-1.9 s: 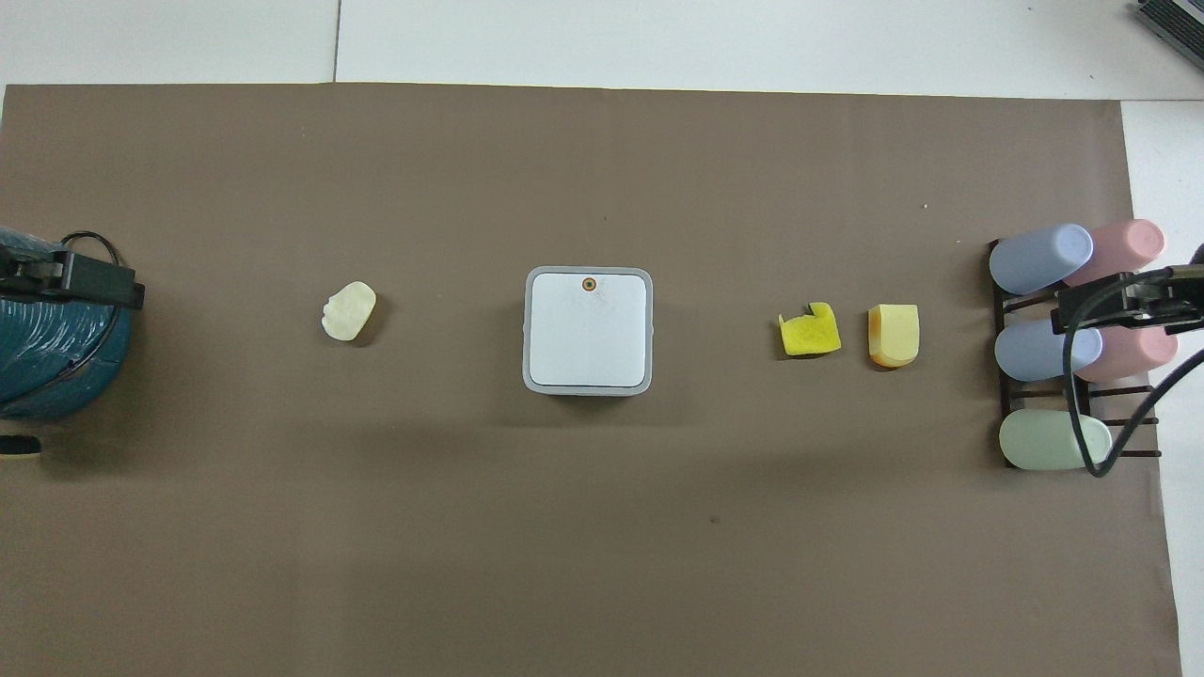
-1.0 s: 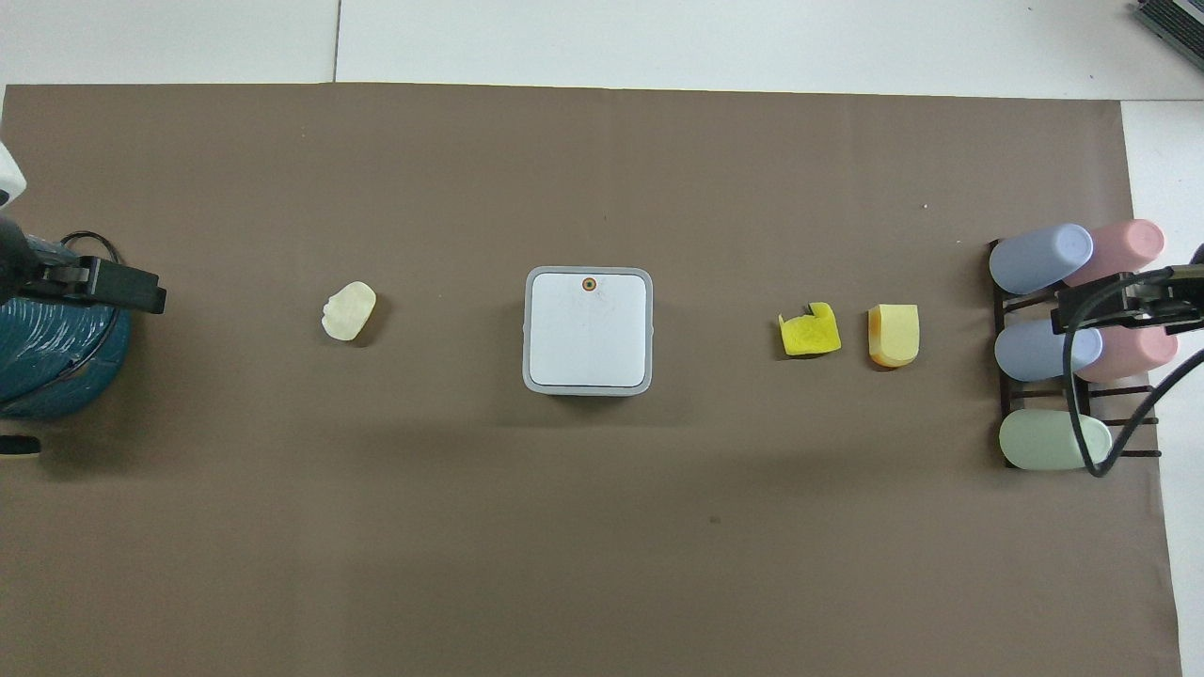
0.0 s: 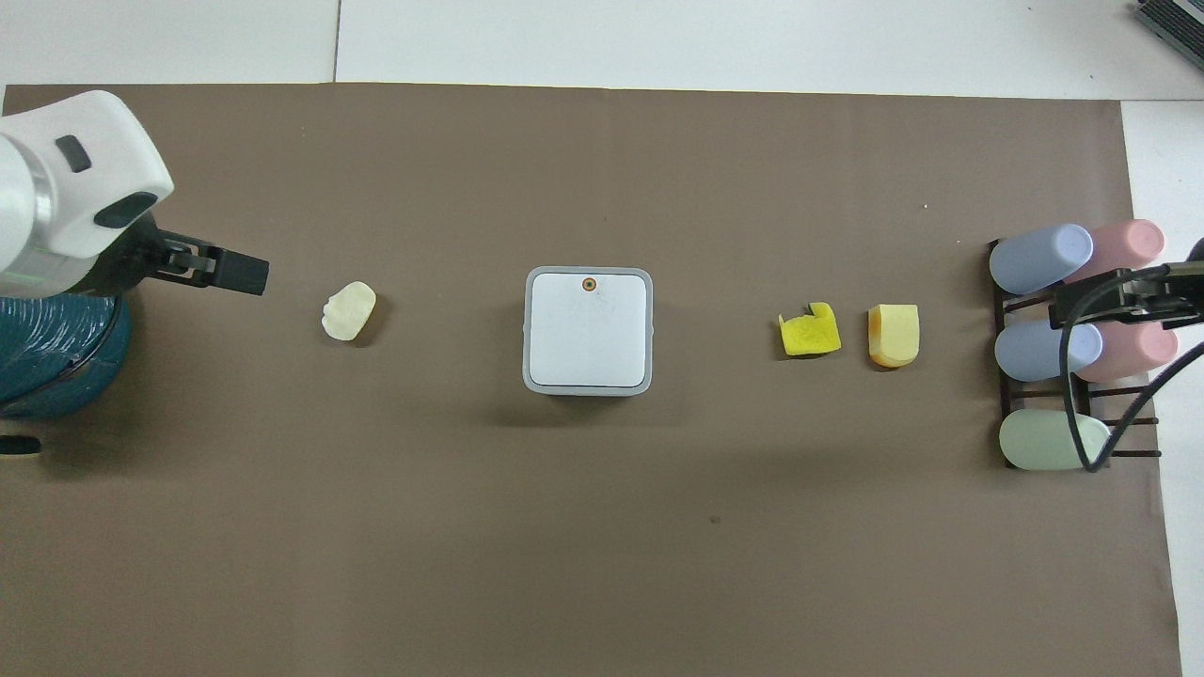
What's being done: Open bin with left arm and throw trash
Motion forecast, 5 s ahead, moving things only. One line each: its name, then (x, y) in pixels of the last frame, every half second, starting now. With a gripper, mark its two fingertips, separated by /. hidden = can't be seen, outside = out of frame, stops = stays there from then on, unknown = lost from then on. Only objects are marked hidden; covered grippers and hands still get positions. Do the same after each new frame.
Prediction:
white bin lid: (589, 329) (589, 329) (589, 329) (589, 329) (589, 329) (589, 356) (589, 366) stops
pale yellow sponge chunk: (894, 335) (894, 335) (894, 335) (894, 335) (894, 335) (892, 322) (756, 318) (637, 323) (605, 336) (623, 333) (614, 331)
robot's left gripper: (259, 276)/(167, 255) (393, 266)/(385, 264) (533, 271)/(532, 271) (582, 281)/(581, 281) (594, 295)/(593, 295) (552, 351)/(551, 351) (471, 375)/(470, 375) (432, 308)/(387, 304) (391, 301)/(320, 296) (392, 302)/(326, 296) (370, 298)/(317, 292)
robot's right gripper: (1164, 317)/(1059, 316) (1105, 301)/(1011, 307) (994, 295)/(920, 301) (935, 317)/(871, 324) (915, 327)/(878, 331) (901, 308)/(894, 308) (767, 289)/(759, 287) (626, 311)/(619, 307) (618, 323)/(588, 303) (646, 320)/(585, 278) (631, 326)/(568, 286)

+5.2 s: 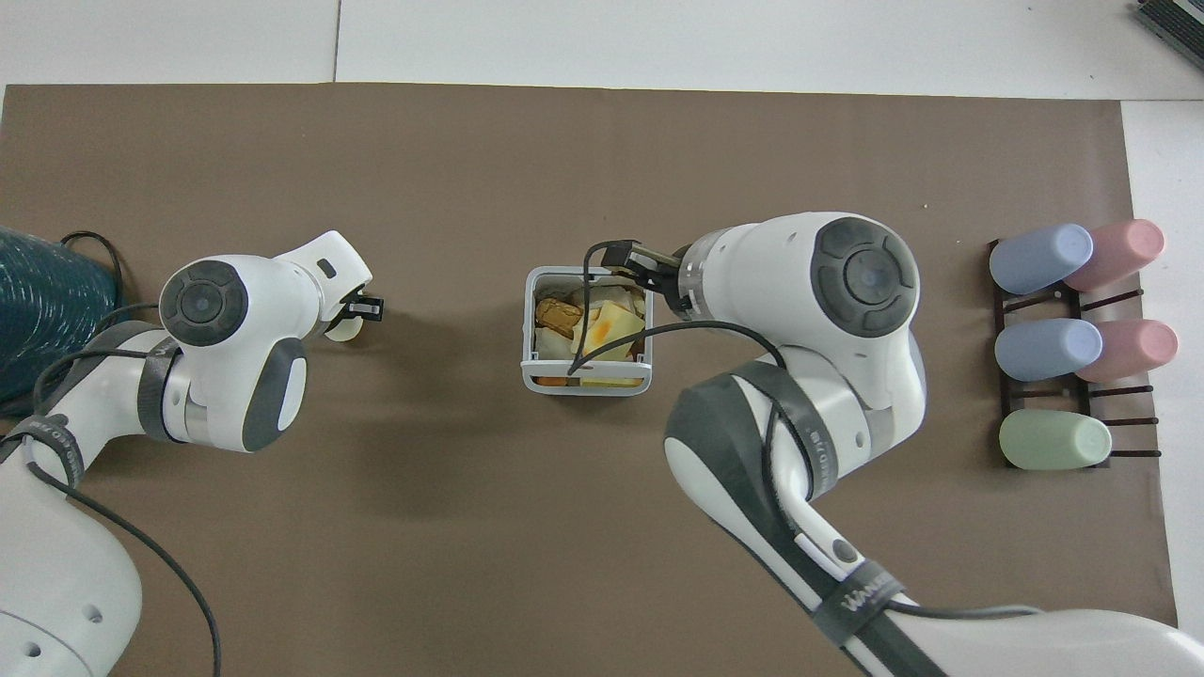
cream-white scrap: (346, 314) (363, 290) (479, 282) (559, 330) stops
bright yellow scrap: hidden (809, 331) (809, 331) (805, 333) (809, 333) (737, 294) (613, 304) (572, 329) stops
robot's left gripper: (367, 301)/(333, 297) (376, 272)/(363, 270) (494, 258)/(482, 258) (586, 301)/(558, 300) (580, 289)/(505, 289) (410, 294)/(331, 292) (237, 278)/(150, 273) (140, 240)/(37, 234) (139, 262)/(37, 257) (135, 295)/(34, 292) (137, 296)/(36, 291)
robot's right gripper: (693, 299)/(625, 267) (849, 276)/(782, 285) (838, 310)/(780, 331) (819, 321)/(792, 331) (817, 324)/(815, 324) (774, 279)/(772, 279) (617, 307)/(616, 306) (613, 325)/(584, 311) (714, 278)/(643, 255) (933, 251)/(843, 240) (1079, 287)/(974, 272)

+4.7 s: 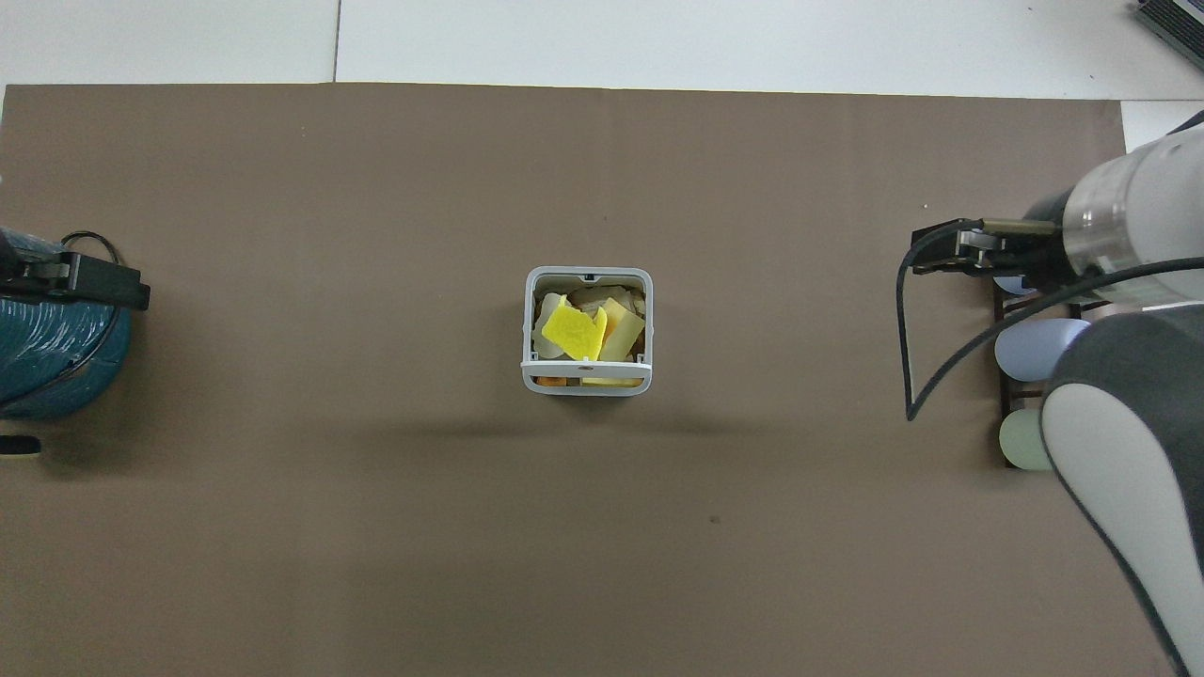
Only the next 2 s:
robot's right gripper: (1020, 274)/(920, 262) (1118, 292)/(1012, 281) (1170, 299)/(1063, 285) (1174, 305)/(1068, 291) (1174, 323)/(1066, 310)

